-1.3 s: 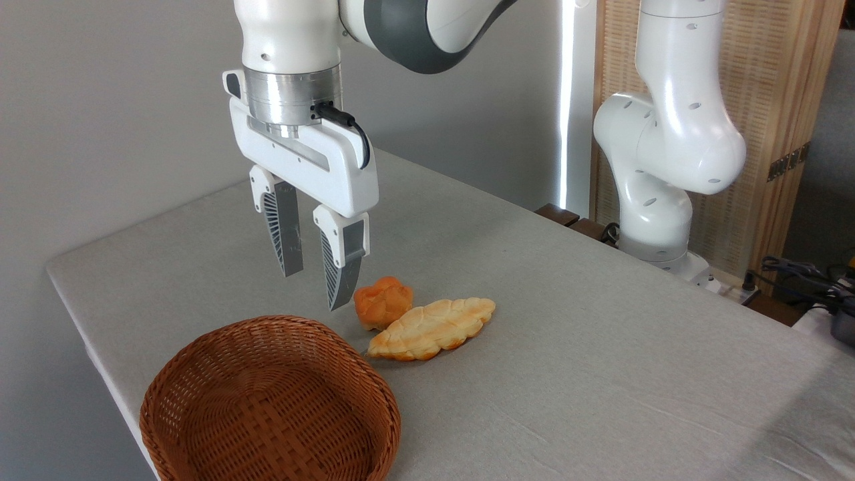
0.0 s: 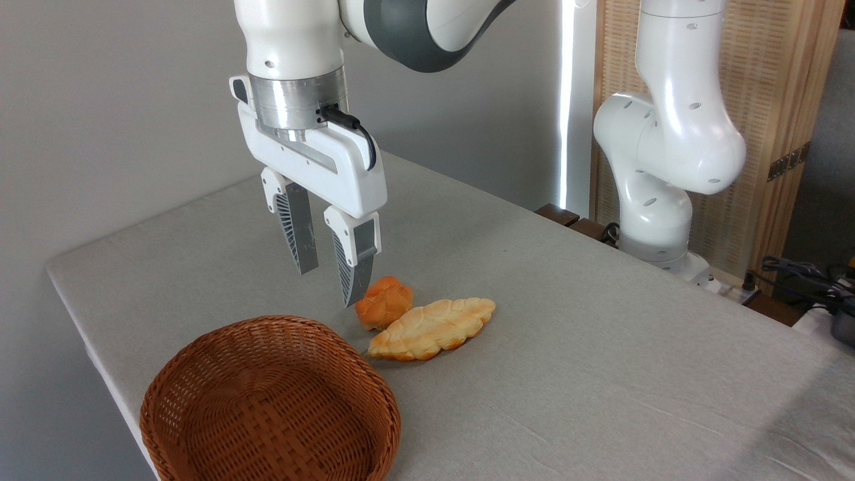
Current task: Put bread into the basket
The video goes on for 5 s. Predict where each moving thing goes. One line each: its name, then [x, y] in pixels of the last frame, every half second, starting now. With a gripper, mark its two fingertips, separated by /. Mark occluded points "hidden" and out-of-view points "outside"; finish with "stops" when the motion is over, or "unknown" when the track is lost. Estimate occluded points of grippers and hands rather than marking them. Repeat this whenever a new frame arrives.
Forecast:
round orange bread roll: [383, 303] [383, 303] [383, 303] [383, 303] [383, 303] [383, 303] [383, 303] [383, 302] [383, 303] [368, 293] [348, 279]
robot gripper: [309, 271]/[354, 305] [309, 271]/[354, 305] [309, 271]/[354, 305] [326, 272]/[362, 307] [349, 273]/[372, 309] [371, 274]/[381, 312] [371, 289]/[379, 327] [370, 295]/[378, 330] [371, 297]/[378, 328] [356, 286]/[363, 314] [336, 272]/[344, 298]

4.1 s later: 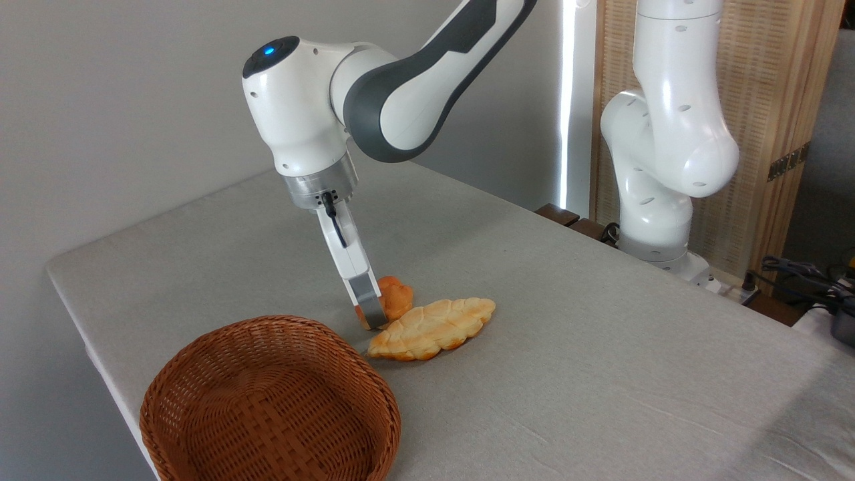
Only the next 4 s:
round orange bread roll: [383, 303] [364, 290] [344, 277] [324, 275] [301, 319] [277, 364] [271, 399] [279, 409] [279, 409]
robot gripper: [371, 298]/[378, 327] [352, 284]/[359, 311] [332, 269]/[340, 295] [311, 263]/[321, 288] [285, 286]/[301, 317] [258, 310]/[282, 347] [242, 327]/[271, 368] [242, 310]/[274, 352] [262, 284]/[302, 320]

